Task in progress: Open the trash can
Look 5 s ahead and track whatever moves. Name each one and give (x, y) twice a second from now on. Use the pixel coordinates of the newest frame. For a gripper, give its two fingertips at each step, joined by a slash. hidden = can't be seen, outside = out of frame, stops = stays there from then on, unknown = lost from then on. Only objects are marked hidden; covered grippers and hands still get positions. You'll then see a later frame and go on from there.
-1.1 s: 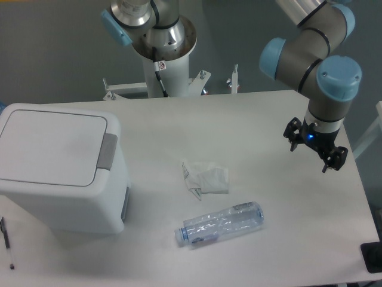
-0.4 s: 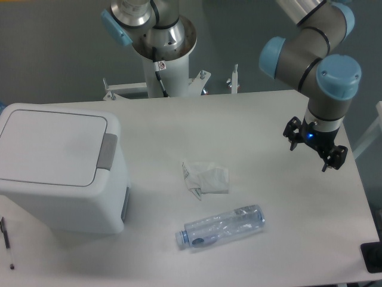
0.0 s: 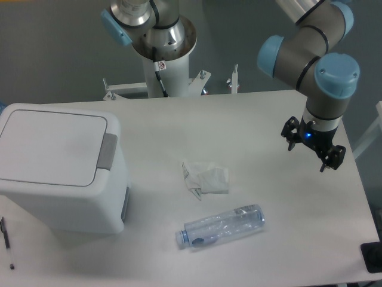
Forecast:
gripper: (323, 167)/(293, 148) (310, 171)/(279, 154) (302, 176)/(269, 163) (293, 183)/(258, 171) (277, 187)/(241, 180) (246, 188)/(208, 182) (212, 196)/(171, 191) (185, 180)/(141, 172) (157, 167)/(113, 156) stops

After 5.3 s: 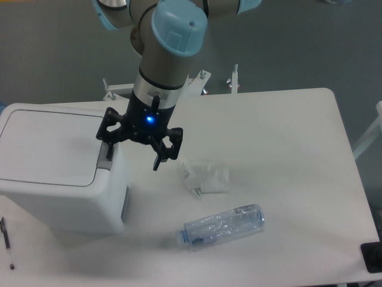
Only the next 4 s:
white trash can lid: (51, 147) (37, 136) (23, 124) (6, 123) (5, 129) stops
gripper: (154, 166)/(112, 155) (155, 167)/(112, 155) (155, 167)/(112, 156) (155, 168)/(113, 156) (156, 167)/(113, 155) (207, 172)/(164, 162) (270, 177)/(232, 170) (311, 180)/(274, 167) (336, 183)/(301, 166)

